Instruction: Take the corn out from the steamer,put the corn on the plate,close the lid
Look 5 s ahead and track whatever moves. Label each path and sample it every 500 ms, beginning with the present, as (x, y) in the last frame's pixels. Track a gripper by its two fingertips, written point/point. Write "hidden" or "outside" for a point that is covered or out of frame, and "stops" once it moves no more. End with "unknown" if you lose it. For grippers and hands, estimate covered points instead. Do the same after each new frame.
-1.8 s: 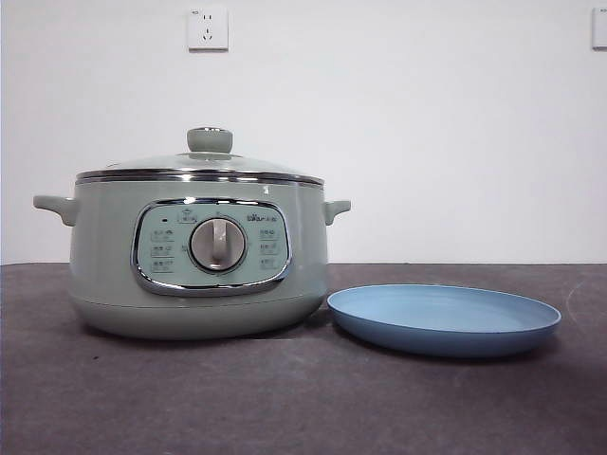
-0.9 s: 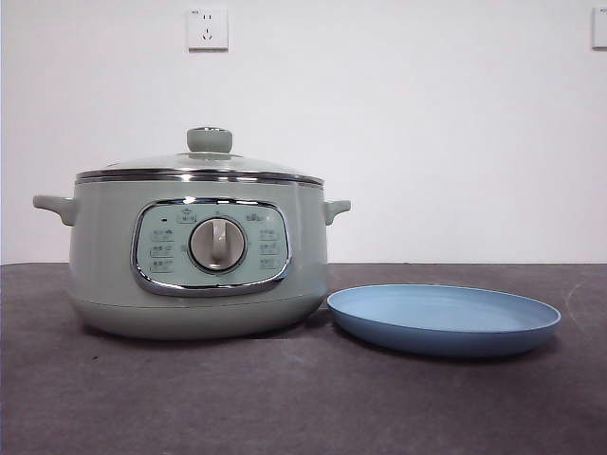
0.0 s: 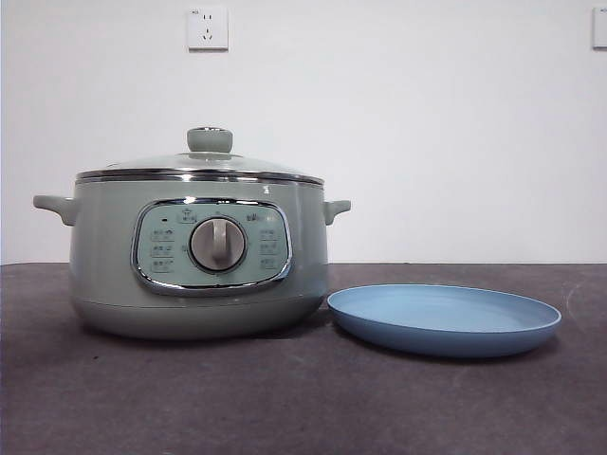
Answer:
glass lid with knob: (200, 162) (200, 162) (200, 162) (200, 162) (200, 162) (200, 162) (200, 162) (200, 162) (199, 159) (184, 105) hidden
left gripper: outside outside outside (46, 16)/(95, 0) (125, 61)/(181, 31) (172, 126)/(233, 109) (181, 152)/(244, 148) (188, 153)/(240, 152) (190, 149)/(234, 148) (170, 87)/(219, 82) outside
right gripper: outside outside (592, 1)/(599, 8) (588, 13)/(595, 20) (583, 26)/(591, 33) (582, 29)/(590, 36) (582, 29)/(590, 36) (582, 29)/(590, 36) (582, 29)/(590, 36) (582, 29)/(589, 36) (513, 35)/(519, 43)

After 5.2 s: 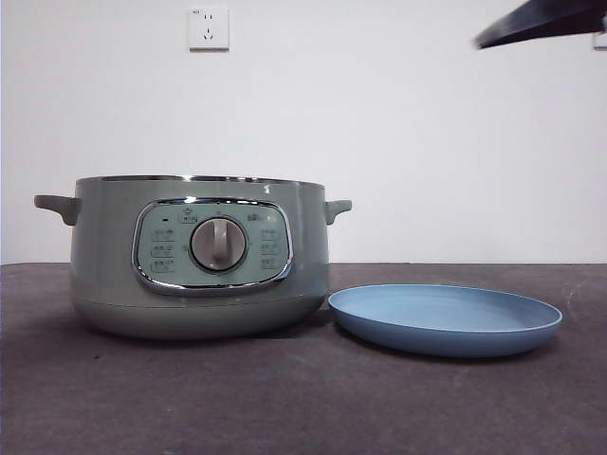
yellow corn cob: hidden hidden hidden hidden hidden hidden (332, 29) (434, 171) (465, 294) (465, 305) (466, 304)
right gripper: (474, 39)/(479, 46) (260, 9)/(333, 80) (179, 142)/(259, 172) (173, 218)/(246, 238) (174, 243)/(226, 257) (184, 241)/(217, 249) (299, 29)/(348, 11) (396, 176)/(436, 156) (426, 283)/(461, 279) (422, 286)/(474, 288) (430, 178)/(512, 197)

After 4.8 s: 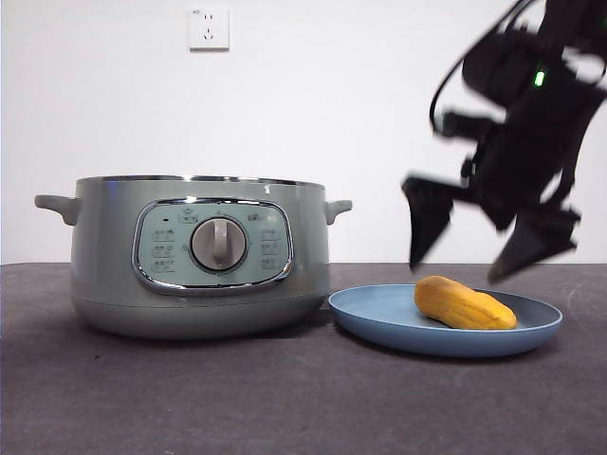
glass lid with knob: hidden (124, 15) (167, 87) (196, 139) (201, 150) (200, 154) (200, 162) stops
left gripper: outside outside outside (187, 120)/(233, 118) (192, 135)/(236, 135) (191, 141)/(236, 141) (191, 151)/(236, 150) (189, 150)/(235, 148) (178, 133)/(236, 128) (115, 54)/(180, 23) outside
right gripper: (414, 270)/(490, 281) (450, 68)/(537, 99) outside outside outside outside outside outside outside outside outside

